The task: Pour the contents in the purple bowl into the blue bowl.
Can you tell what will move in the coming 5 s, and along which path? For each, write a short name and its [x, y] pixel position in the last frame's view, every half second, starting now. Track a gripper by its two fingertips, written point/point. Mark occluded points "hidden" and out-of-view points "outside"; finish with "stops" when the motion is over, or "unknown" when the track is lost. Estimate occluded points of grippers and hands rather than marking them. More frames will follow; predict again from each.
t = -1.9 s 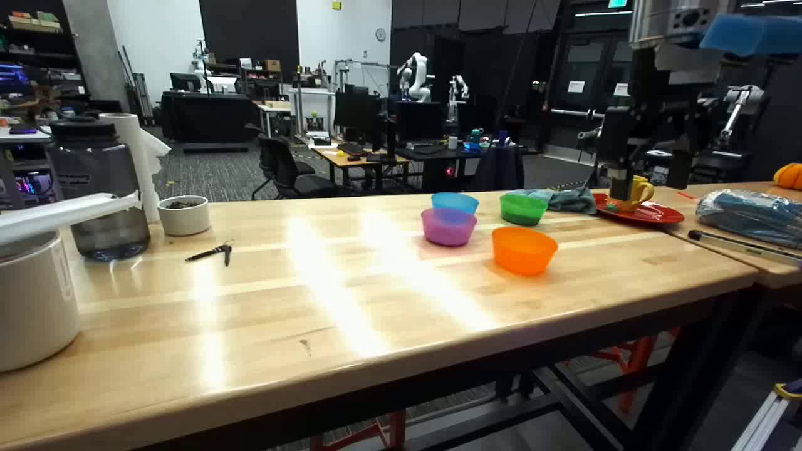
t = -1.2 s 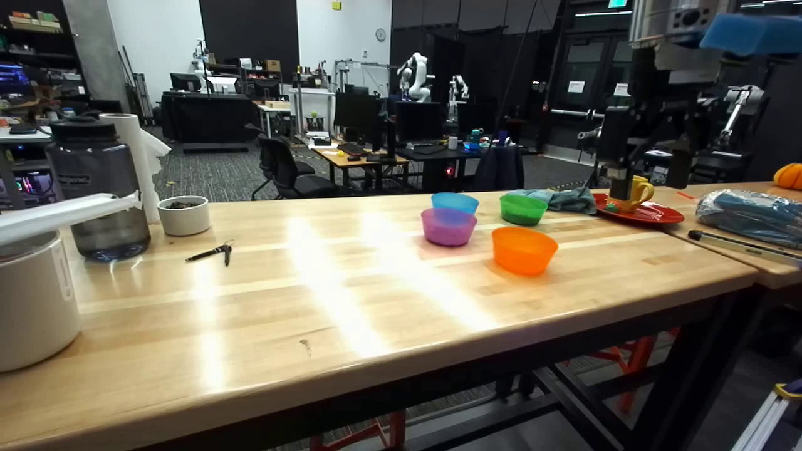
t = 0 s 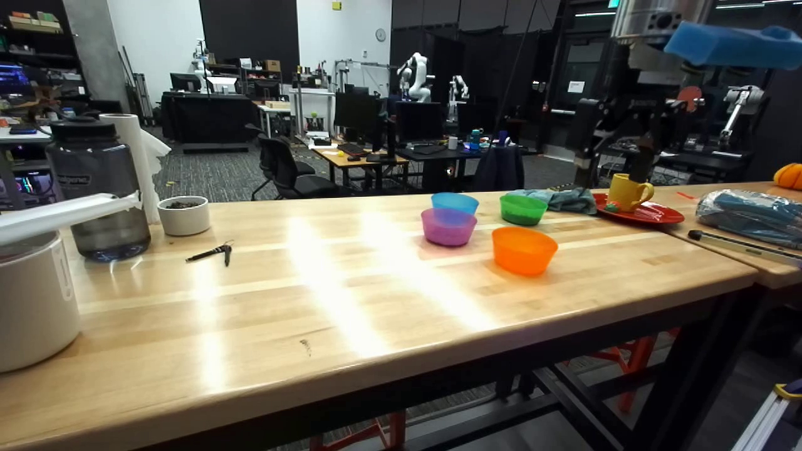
gripper: [633, 185]/[583, 190] [603, 187]/[555, 192] [576, 194]/[530, 201] [553, 195]/[509, 203] [533, 198]/[490, 203] [521, 194]/[479, 199] [521, 195]/[479, 200] [521, 195]/[479, 200] [521, 200]/[482, 204] [510, 209]/[474, 211] [500, 216]/[464, 219]

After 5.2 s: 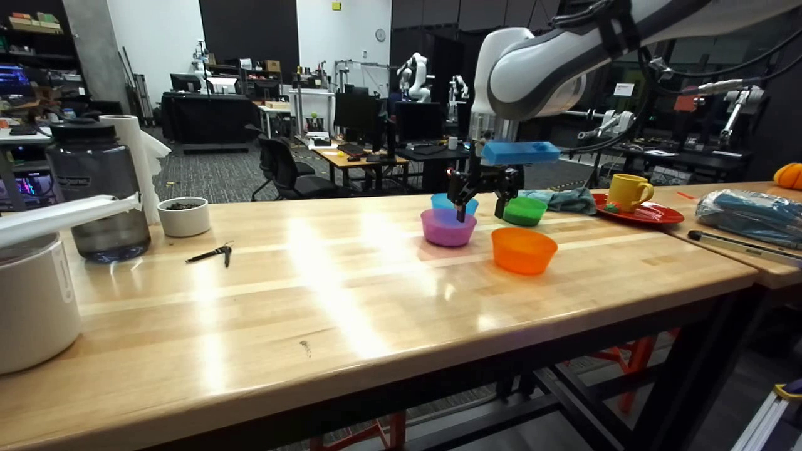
purple bowl: [449, 227] [449, 227] [451, 230] [450, 226] [456, 216] [464, 203] [473, 188] [477, 179] [475, 169] stops
small dark beans: [449, 238] [449, 238] [451, 241] [451, 234] [457, 224] [465, 212] [473, 198] [477, 189] [475, 179] stops
gripper: [497, 219]/[461, 223] [493, 228]/[464, 233] [478, 233]/[470, 235] [471, 221]/[470, 221] [481, 219]/[480, 219] [489, 205]/[488, 205] [499, 187]/[498, 187] [503, 180]/[501, 180] [500, 169]/[498, 169] [501, 161]/[499, 161] [501, 157]/[499, 157]

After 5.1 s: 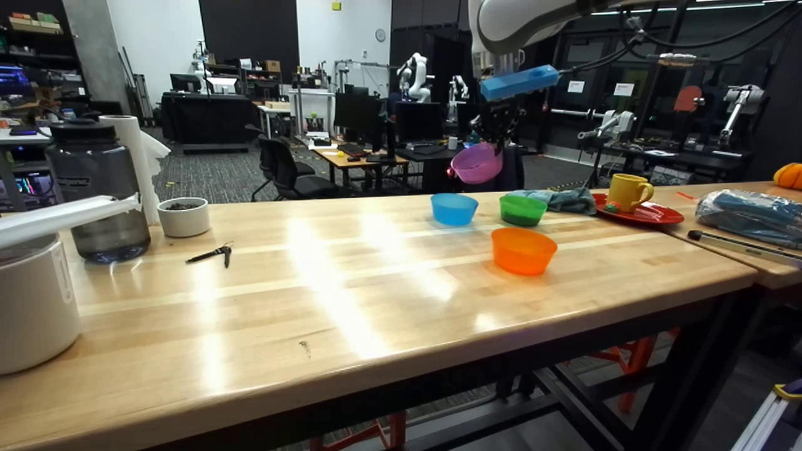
small dark beans: [476, 173] [475, 174] [474, 175] [472, 176] [470, 178] [467, 179] [465, 181] [464, 183] [464, 186] [461, 195] [456, 208]
gripper: [501, 157]/[499, 158] [501, 157]/[499, 158] [500, 156]/[499, 156] [498, 151]/[497, 152] [493, 152]/[492, 153] [488, 152]/[487, 153] [484, 151]/[483, 152] [484, 150]/[483, 151] [482, 149]/[481, 150] [478, 152]/[478, 153] [476, 150]/[475, 151]

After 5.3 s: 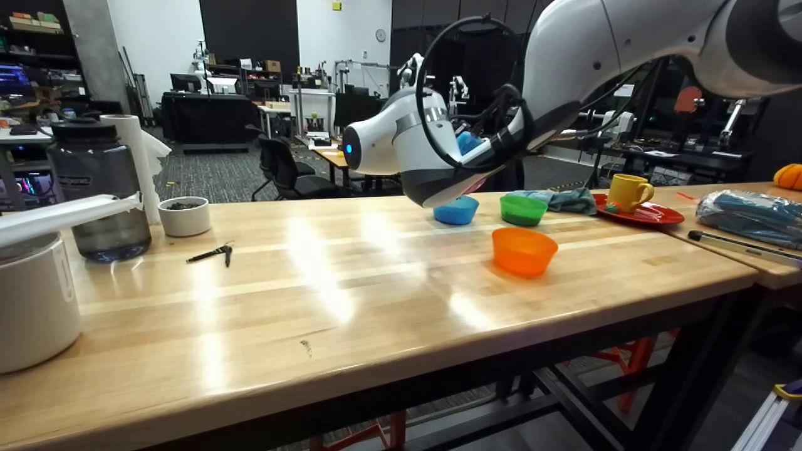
purple bowl: [467, 174] hidden hidden hidden hidden [443, 167] [429, 178] [416, 189] [402, 194] [392, 199] [391, 210]
gripper: [477, 149]/[476, 150] [477, 147]/[476, 149] [473, 147]/[472, 148] [470, 141]/[470, 142] [467, 134]/[466, 135] [459, 141]/[458, 142] [450, 157]/[448, 158] [441, 176]/[440, 177] [429, 188]/[428, 189] [419, 195]/[417, 195] [417, 209]/[416, 209]

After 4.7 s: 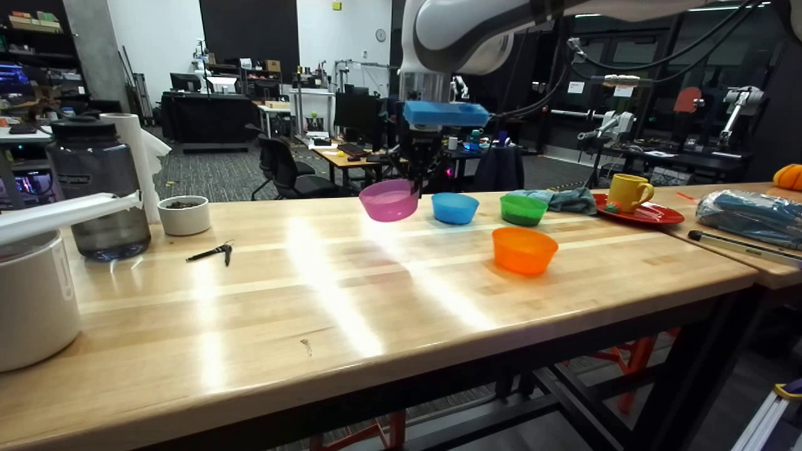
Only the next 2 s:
purple bowl: [388, 200] [392, 215] [396, 229] stops
gripper: [417, 199]/[415, 199] [418, 214]/[417, 214] [423, 227]/[420, 227] [433, 226]/[416, 226] [448, 208]/[415, 210]

